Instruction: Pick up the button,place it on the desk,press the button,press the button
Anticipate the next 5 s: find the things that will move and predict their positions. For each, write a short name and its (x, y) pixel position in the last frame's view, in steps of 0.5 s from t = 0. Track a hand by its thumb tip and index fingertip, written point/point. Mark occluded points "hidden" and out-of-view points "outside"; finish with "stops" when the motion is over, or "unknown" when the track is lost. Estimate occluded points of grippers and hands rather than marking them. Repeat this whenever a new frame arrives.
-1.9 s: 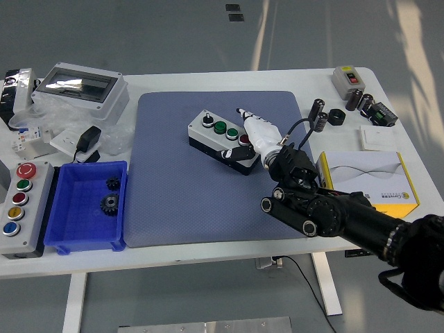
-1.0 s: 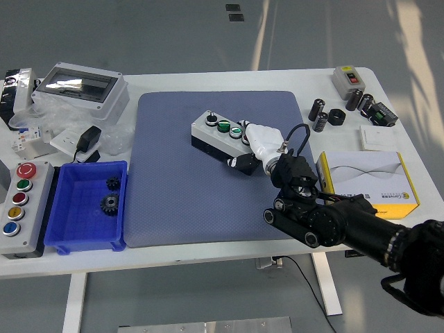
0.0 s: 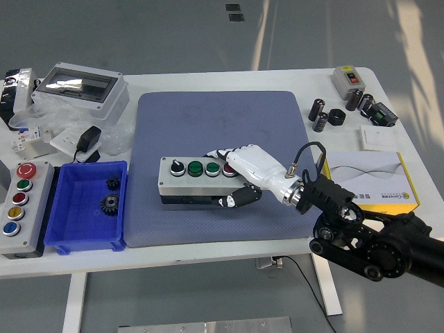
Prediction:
grey push-button control box: (203, 180) (213, 184) (220, 184) (221, 183) (221, 181) (222, 180) (224, 177) (225, 175) (225, 172) (226, 174) (229, 181)
five-fingered robot hand: (212, 201)/(204, 156) (222, 204)/(215, 162) (230, 204)/(220, 161) (231, 203)/(222, 159) (232, 200)/(223, 155) (233, 197)/(225, 152) (235, 196)/(228, 152) (236, 193)/(228, 149) (237, 189)/(229, 145) (237, 184)/(229, 142) (238, 185)/(231, 142)

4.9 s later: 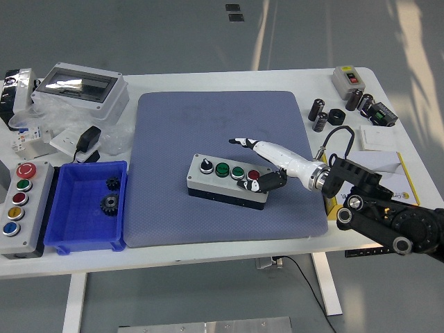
five-fingered robot hand: (237, 183)/(230, 141) (242, 191)/(235, 145) (250, 194)/(243, 147) (257, 190)/(252, 145) (270, 169)/(266, 121) (279, 164)/(271, 121) (277, 169)/(264, 142) (274, 173)/(259, 156) (271, 179)/(257, 164) (269, 177)/(256, 165) (274, 147)/(260, 133)

